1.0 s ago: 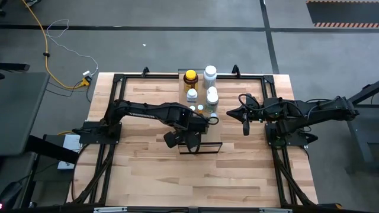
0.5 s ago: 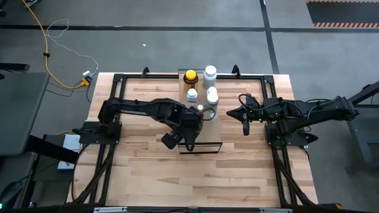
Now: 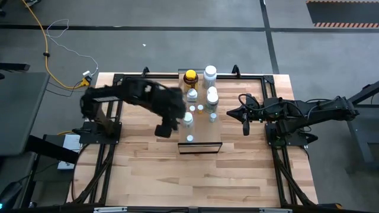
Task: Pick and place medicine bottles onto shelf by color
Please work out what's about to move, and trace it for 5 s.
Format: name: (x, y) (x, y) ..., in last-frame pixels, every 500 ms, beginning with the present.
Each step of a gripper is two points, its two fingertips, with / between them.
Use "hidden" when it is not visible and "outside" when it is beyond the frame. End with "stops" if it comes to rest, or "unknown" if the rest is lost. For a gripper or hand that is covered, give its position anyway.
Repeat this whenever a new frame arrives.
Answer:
robot's left gripper: (182, 116)/(180, 124) (176, 105)/(176, 105) (159, 106)/(159, 106) (143, 102)/(143, 102) (141, 99)/(141, 99) (141, 99)/(141, 99) (139, 108)/(139, 108) (136, 111)/(136, 111) (146, 120)/(146, 120) (149, 128)/(149, 128) (149, 127)/(149, 127)

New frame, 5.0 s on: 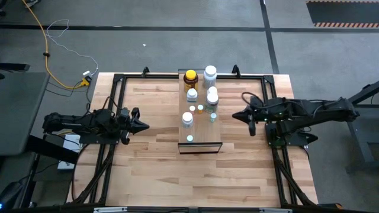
robot's right gripper: (231, 116)/(231, 116) (245, 111)/(245, 111) (239, 118)/(239, 118) (237, 120)/(237, 120) (238, 114)/(238, 114) stops

